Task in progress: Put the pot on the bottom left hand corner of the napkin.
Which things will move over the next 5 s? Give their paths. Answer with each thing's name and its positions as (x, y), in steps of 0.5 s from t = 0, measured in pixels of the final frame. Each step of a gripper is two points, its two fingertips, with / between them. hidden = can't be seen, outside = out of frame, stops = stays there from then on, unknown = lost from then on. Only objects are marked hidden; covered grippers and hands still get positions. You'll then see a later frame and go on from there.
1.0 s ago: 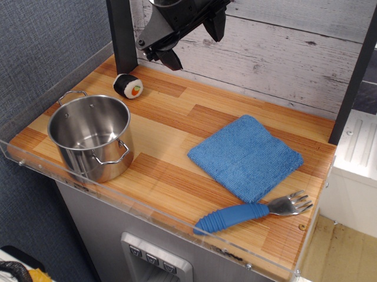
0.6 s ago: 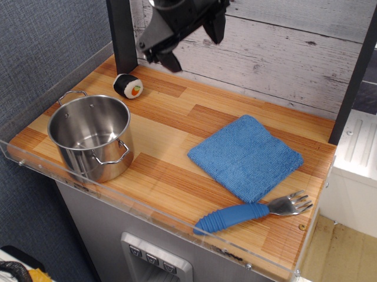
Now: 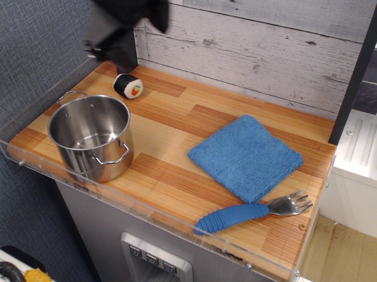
steel pot: (92, 137) (92, 137) (92, 137) (92, 137) (92, 137) (93, 138) (94, 140) (93, 134) (86, 107) (109, 61) (132, 15)
black robot gripper: (130, 67)/(164, 32) (69, 82)/(103, 46) (51, 108)/(88, 79) (91, 122)/(130, 97) (113, 133)/(153, 111) (116, 137)/(148, 123) (127, 125)/(138, 120) (122, 117)/(133, 113) (100, 79)/(110, 75) outside outside

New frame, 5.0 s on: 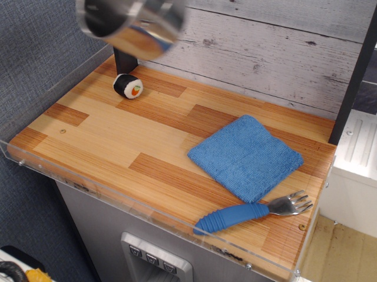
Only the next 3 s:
steel pot: (132, 15) (180, 57) (199, 105) (200, 135) (201, 142) (194, 144) (189, 145)
black robot gripper: outside (210, 32)/(220, 28) (221, 77)/(231, 72) (231, 118)/(241, 114) (231, 139)/(249, 134) (210, 151)/(246, 139) (201, 144)/(245, 127)

